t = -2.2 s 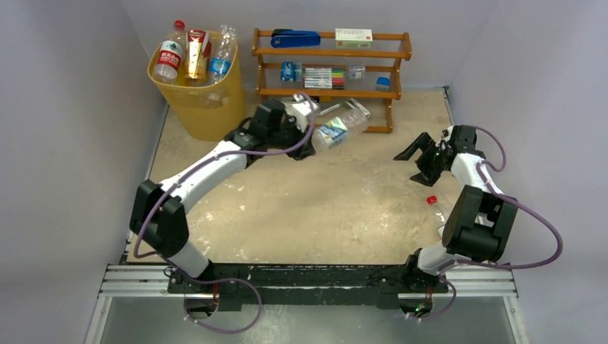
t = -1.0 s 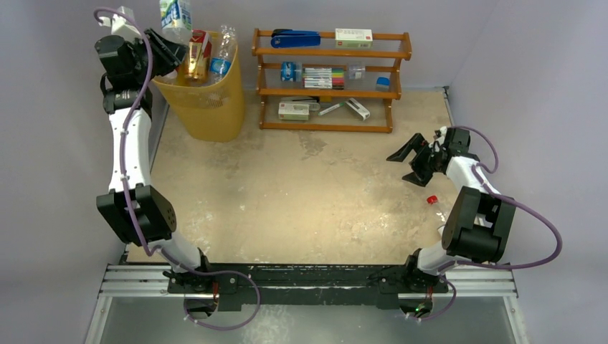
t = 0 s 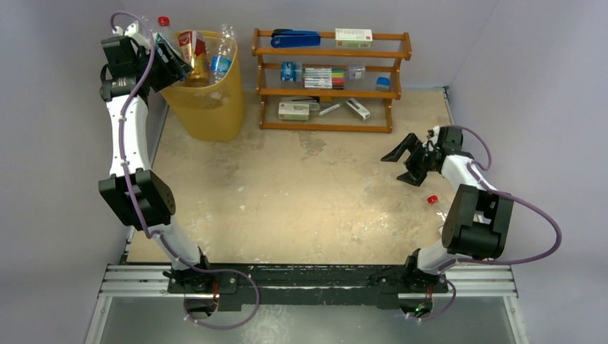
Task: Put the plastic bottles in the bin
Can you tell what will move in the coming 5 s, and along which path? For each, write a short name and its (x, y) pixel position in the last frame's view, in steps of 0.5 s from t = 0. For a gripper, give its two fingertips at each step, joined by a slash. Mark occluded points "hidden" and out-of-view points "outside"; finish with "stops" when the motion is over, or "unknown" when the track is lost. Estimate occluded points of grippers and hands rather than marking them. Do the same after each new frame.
clear bottle with blue-green label and white cap: (169, 50) (169, 55) (166, 58) (158, 63) (143, 67) (143, 67) (143, 67) (143, 67) (145, 62) (149, 55) (167, 62)
robot's left gripper: (175, 77)/(191, 68) (173, 78)/(191, 70) (175, 78)/(192, 71) (191, 73)/(205, 65) (189, 58)/(203, 50) (120, 48)/(134, 34) (77, 80)/(89, 61) (80, 65)/(86, 50) (121, 57)/(125, 44) (131, 50)/(134, 38) (154, 43)/(159, 32)

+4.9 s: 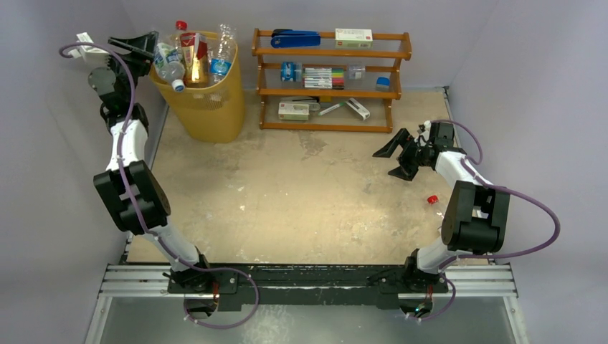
clear bottle with blue-green label and white cap: (167, 62) (168, 65) (166, 65) (164, 66) (154, 69) stops
robot's left gripper: (151, 44)/(156, 33) (156, 47)/(164, 35) (181, 52)/(189, 42) (190, 60)/(198, 50) (201, 61)/(209, 51) (202, 60)/(211, 50) (204, 34)/(212, 26) (260, 55)/(270, 49) (302, 102)/(314, 98) (324, 124)/(335, 122) (324, 131)/(335, 128)
robot's right gripper: (374, 155)/(388, 171) (374, 155)/(388, 171) (373, 157)/(387, 174) (373, 158)/(387, 175) (374, 157)/(388, 174) (374, 157)/(388, 173) (374, 157)/(388, 174) (380, 154)/(396, 172) (410, 153)/(429, 174) (421, 185)/(430, 214) (436, 188)/(434, 213)

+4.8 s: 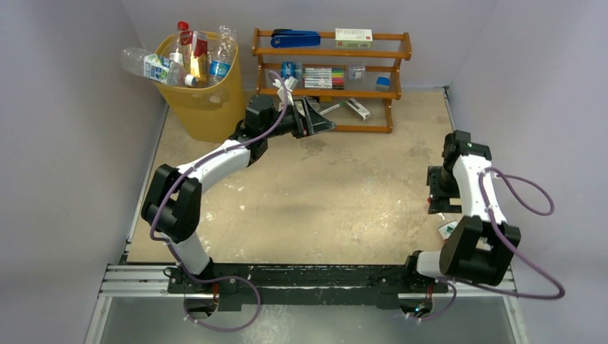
clear bottle with red label and red cap: (447, 225) (447, 225) (447, 225) (453, 222) (458, 219) (450, 196) (424, 176) (361, 166) (307, 164) (285, 183) (264, 202)
robot's left gripper: (324, 129)/(335, 126) (323, 137)/(335, 134) (323, 140)/(336, 138) (324, 143)/(338, 141) (327, 145)/(340, 143) (329, 145)/(342, 144) (324, 141)/(339, 140) (293, 139)/(308, 133) (284, 142)/(300, 134) (289, 163)/(306, 154) (275, 144)/(294, 134)
robot's right gripper: (430, 186)/(431, 213) (450, 191)/(445, 215) (453, 196)/(447, 219) (445, 202)/(440, 223) (443, 205)/(440, 221) (437, 199)/(437, 210) (402, 175)/(408, 185) (342, 176)/(353, 181) (308, 177)/(331, 178) (310, 174)/(334, 173) (298, 195)/(319, 189)

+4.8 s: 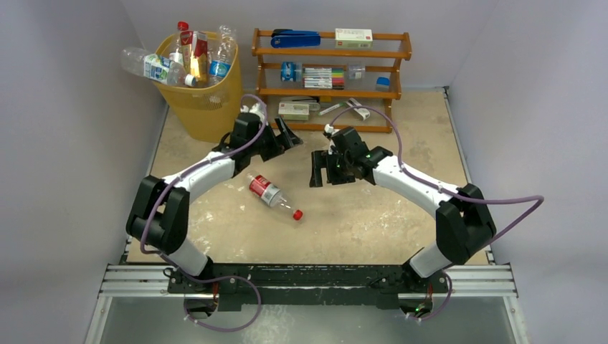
clear bottle with red label and red cap: (272, 196) (253, 211) (252, 212) (257, 208) (261, 206) (262, 203) (253, 150) (227, 86) (204, 49) (204, 45) (207, 57)
robot's left gripper: (283, 151)/(301, 142) (230, 173)/(249, 157) (224, 201)/(242, 181) (236, 195)/(254, 175) (245, 195)/(264, 178) (258, 182)/(271, 173) (257, 128)/(272, 121) (208, 31)/(227, 21) (186, 12)/(206, 4) outside (189, 18)/(210, 12)
robot's right gripper: (310, 185)/(332, 182) (268, 237)/(286, 222) (265, 239)/(277, 230) (263, 239)/(283, 225) (265, 223)/(288, 209) (279, 221)/(302, 209) (288, 214)/(311, 205) (289, 217)/(312, 208) stops

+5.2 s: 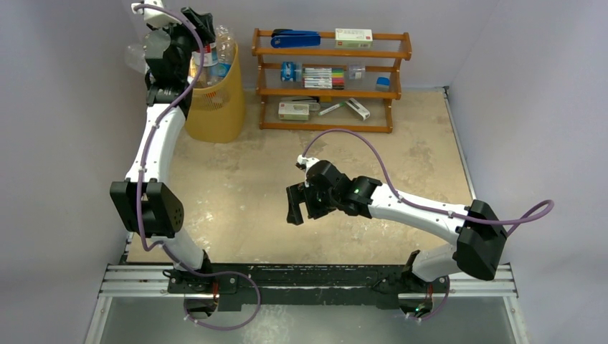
robot's left gripper: (188, 21)/(209, 15) (188, 28)/(213, 20) (189, 30)/(214, 21) (180, 18)/(207, 8) (185, 24)/(210, 15) (202, 42)/(224, 34) (220, 84)/(239, 76) (225, 134)/(244, 123) (218, 167)/(237, 154) (197, 159)/(221, 149) (178, 152)/(202, 142)
robot's right gripper: (288, 219)/(310, 210) (288, 219)/(310, 211) (288, 219)/(310, 211) (287, 220)/(311, 210) (286, 218)/(310, 209) (286, 217)/(310, 209) (298, 184)/(324, 179) (348, 134)/(376, 138) (409, 140)/(435, 153) (416, 145)/(440, 159) (420, 144)/(444, 157)

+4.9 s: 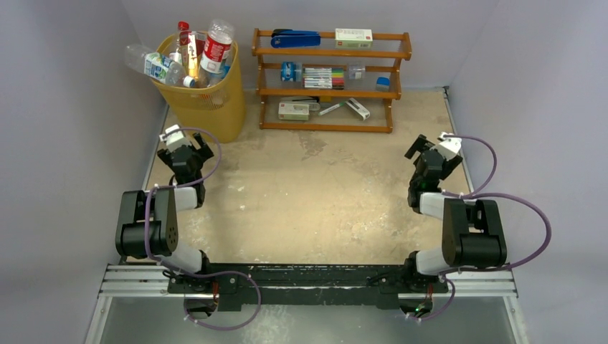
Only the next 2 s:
robot's left gripper: (178, 152)/(202, 142) (180, 161)/(203, 150) (179, 176)/(202, 164) (192, 167)/(216, 161) (195, 166)/(219, 162)

